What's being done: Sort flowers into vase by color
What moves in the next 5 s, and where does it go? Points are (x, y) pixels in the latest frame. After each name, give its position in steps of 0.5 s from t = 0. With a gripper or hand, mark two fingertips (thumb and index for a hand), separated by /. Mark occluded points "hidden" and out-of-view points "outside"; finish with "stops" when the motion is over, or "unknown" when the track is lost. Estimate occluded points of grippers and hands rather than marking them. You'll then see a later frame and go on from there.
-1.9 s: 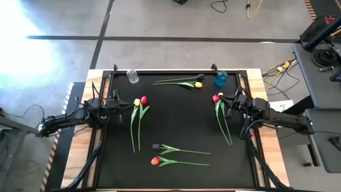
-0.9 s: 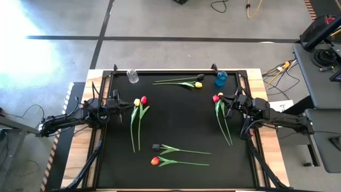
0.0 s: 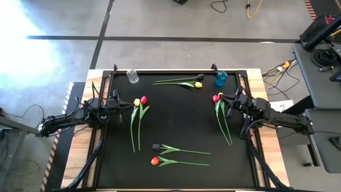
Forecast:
red tulip with green leaves: (218, 116) (218, 116) (218, 116) (218, 116) (219, 103) (220, 82) (221, 60) (217, 55) (210, 59) (198, 70) (183, 81)
left gripper: (134, 105)/(134, 106) (133, 103)/(133, 104) (132, 100)/(132, 102) (132, 97)/(132, 99) (131, 95)/(132, 97) (130, 94)/(131, 95) (129, 92)/(130, 94) (129, 91)/(129, 92) (128, 90)/(129, 91) (133, 90)/(134, 92) (149, 87)/(149, 89)
right gripper: (219, 97)/(220, 95) (217, 97)/(218, 94) (213, 105)/(215, 100) (213, 112)/(215, 105) (216, 103)/(216, 97) (217, 85)/(218, 81) (219, 67)/(220, 65) (216, 61)/(217, 59) (209, 63)/(210, 61) (197, 71)/(197, 69) (181, 85)/(181, 83)

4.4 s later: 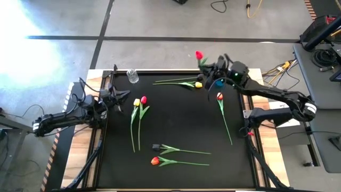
red tulip with green leaves: (202, 67) (183, 81) (182, 82) (182, 82) (179, 80) (162, 70) (146, 61) (133, 54) (128, 53) (130, 55) (129, 56)
left gripper: (131, 91)/(131, 92) (144, 87)/(144, 89) (167, 84)/(168, 87) (175, 83)/(176, 87) (178, 80)/(179, 85) (163, 71)/(164, 75) (148, 63)/(149, 65) (136, 56)/(137, 58) (131, 53)/(132, 55) (132, 56)/(133, 57) (129, 56)/(132, 59)
right gripper: (201, 68)/(201, 66) (182, 84)/(182, 82) (179, 87)/(179, 85) (179, 87)/(179, 85) (179, 86)/(179, 84) (181, 86)/(181, 82) (183, 86)/(183, 79) stops

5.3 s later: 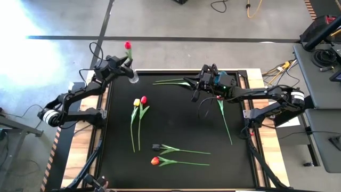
red tulip with green leaves: (130, 58) (139, 61) stops
yellow tulip with green leaves: (133, 121) (133, 121) (133, 121) (133, 121) (133, 121) (132, 120) (132, 117) (145, 103) (161, 94) (169, 93) (183, 85)
left gripper: (127, 57)/(133, 60) (125, 60)/(130, 64) (125, 84)/(131, 89) (125, 107)/(127, 114) (132, 111)/(132, 120) (134, 113)/(133, 119) (133, 113)/(132, 115) (145, 101)/(145, 103) (162, 93)/(162, 95) (170, 93)/(170, 95) (171, 91)/(171, 94)
right gripper: (184, 85)/(183, 77) (184, 85)/(183, 77) (183, 86)/(182, 79) (185, 89)/(187, 84) (188, 90)/(190, 87) (189, 90)/(190, 87) (189, 90)/(190, 87) (186, 92)/(188, 89) (180, 96)/(182, 92) (173, 96)/(174, 91) (181, 89)/(182, 84)

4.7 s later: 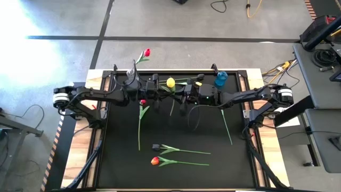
yellow tulip with green leaves: (173, 93) (190, 80) (207, 67) (224, 54) (224, 55) (223, 56) (224, 58) (223, 57) (219, 57) stops
left gripper: (174, 93)/(174, 95) (168, 90)/(169, 93) (163, 86)/(164, 91) (158, 83)/(159, 89) (157, 83)/(159, 89) (157, 83)/(159, 88) (157, 83)/(159, 89) (159, 84)/(161, 90) (160, 87)/(161, 92) (159, 91)/(159, 95) (156, 95)/(156, 97)
right gripper: (170, 97)/(172, 91) (188, 84)/(190, 79) (206, 71)/(208, 68) (224, 58)/(226, 56) (224, 60)/(225, 58) (223, 61)/(225, 59) (223, 63)/(225, 61) (223, 64)/(226, 62) (220, 73)/(224, 69) (212, 87)/(217, 82) (192, 113)/(195, 108)

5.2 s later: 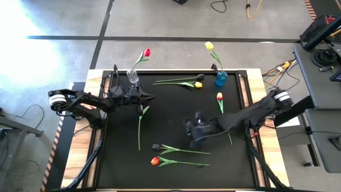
black tulip with bare stem: (184, 79) (184, 79) (184, 79) (184, 79) (184, 79) (184, 79) (184, 79) (184, 79) (184, 76) (186, 62) (188, 48)
left gripper: (155, 96)/(155, 98) (155, 96)/(155, 98) (157, 97)/(157, 98) (167, 88)/(166, 90) (174, 80)/(172, 84) (175, 78)/(174, 83) (176, 76)/(175, 82) (176, 78)/(175, 81) (176, 77)/(176, 78) (178, 65)/(178, 66) (180, 53)/(180, 55)
right gripper: (183, 126)/(185, 121) (173, 143)/(170, 136) (177, 138)/(175, 131) (188, 128)/(188, 121) (196, 119)/(198, 114) (197, 118)/(198, 114) stops
human hand: outside outside outside outside outside outside (158, 178)/(156, 168) (157, 177)/(155, 168) (157, 176)/(156, 168) (160, 171)/(158, 163) (163, 166)/(161, 158)

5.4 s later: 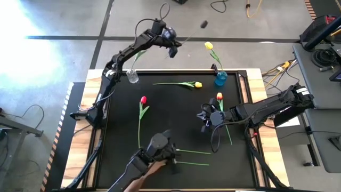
black tulip with bare stem: (190, 37) (189, 21) (184, 11) (168, 27) (148, 43) (126, 54) (125, 50) (127, 49) (128, 49) stops
left gripper: (182, 43)/(181, 45) (180, 30)/(180, 32) (176, 22)/(176, 23) (163, 39)/(163, 40) (147, 54)/(147, 56) (129, 63)/(130, 65) (127, 59)/(128, 60) stops
human hand: (166, 162)/(163, 154) (161, 165)/(160, 150) (151, 171)/(152, 151) outside outside outside (110, 189)/(108, 183) (113, 184)/(110, 179) stops

